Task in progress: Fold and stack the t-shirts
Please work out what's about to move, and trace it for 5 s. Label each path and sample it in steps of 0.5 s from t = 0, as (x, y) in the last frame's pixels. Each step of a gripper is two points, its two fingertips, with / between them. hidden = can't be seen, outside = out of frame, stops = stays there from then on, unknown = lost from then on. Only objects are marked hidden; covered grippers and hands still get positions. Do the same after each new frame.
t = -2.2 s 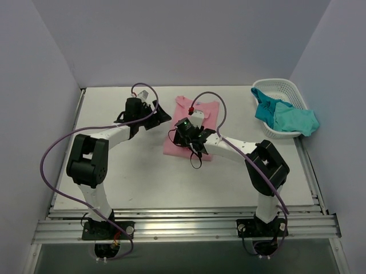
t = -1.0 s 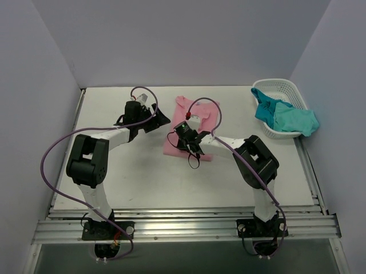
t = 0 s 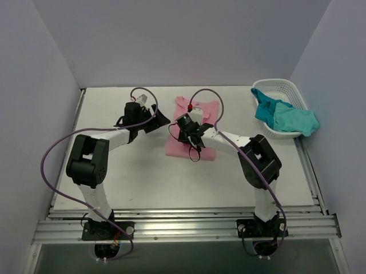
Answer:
pink t-shirt: (193, 129) (193, 129) (194, 128) (194, 126) (195, 122) stops
robot's left gripper: (159, 126)/(170, 121) (156, 127)/(167, 122) (155, 129)/(165, 123) (156, 128)/(165, 123) (156, 129)/(165, 123) (155, 128)/(164, 123) (167, 148)/(176, 141) (166, 150)/(174, 142) (168, 146)/(175, 138) (170, 143)/(175, 137) (173, 140)/(173, 139)
robot's right gripper: (183, 138)/(187, 139) (188, 135)/(189, 135) (189, 136)/(189, 136) (193, 112)/(193, 112) (189, 110)/(202, 114) (199, 90)/(215, 95) (209, 146)/(224, 153) (205, 144)/(218, 151) (207, 145)/(219, 152) (210, 148)/(212, 149) (211, 149)/(211, 149)

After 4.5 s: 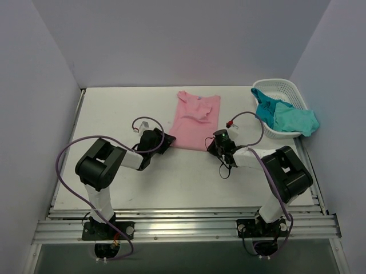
pink t-shirt: (196, 122) (198, 122) (193, 131) (189, 142) (188, 137) (187, 125) (185, 117) (185, 115) stops
robot's left gripper: (170, 143)/(175, 137) (173, 139)/(173, 139) (169, 152)/(169, 152) (164, 148)/(164, 148) (168, 134)/(168, 134) (163, 116)/(165, 115) (165, 98)/(173, 88) (127, 71)/(134, 60) (163, 140)/(172, 130) (183, 137)/(190, 125) (186, 121)/(190, 107)
robot's right gripper: (210, 148)/(212, 149) (211, 149)/(211, 149) (210, 148)/(210, 148) (214, 155)/(214, 155) (211, 137)/(211, 137) (208, 122)/(208, 122) (210, 99)/(222, 110) (217, 77)/(232, 90) (236, 112)/(251, 125) (251, 120)/(266, 133) (255, 123)/(272, 136)

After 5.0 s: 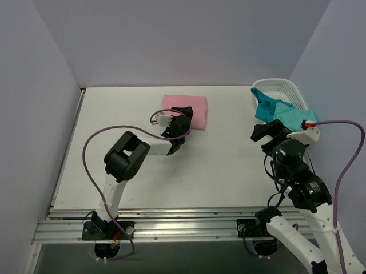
pink t-shirt: (184, 112) (184, 112) (184, 110) (183, 107) (181, 104) (164, 102) (140, 105) (113, 111) (100, 113) stops
robot's left gripper: (186, 120)/(190, 107) (188, 129)/(192, 114) (186, 126)/(188, 111) (184, 128)/(188, 114) (181, 117)/(181, 116) (151, 111)/(151, 111) (125, 104)/(125, 104) (96, 119)/(96, 119) (70, 128)/(85, 119) (46, 94)/(63, 79) (87, 141)/(107, 132)
robot's right gripper: (256, 124)/(273, 136) (260, 124)/(277, 137) (266, 123)/(283, 137) (266, 123)/(283, 137) (269, 123)/(287, 137) (270, 123)/(286, 136) (264, 124)/(281, 136) (254, 128)/(272, 138) (246, 134)/(263, 142) (244, 135)/(261, 143) (241, 136)/(258, 145)

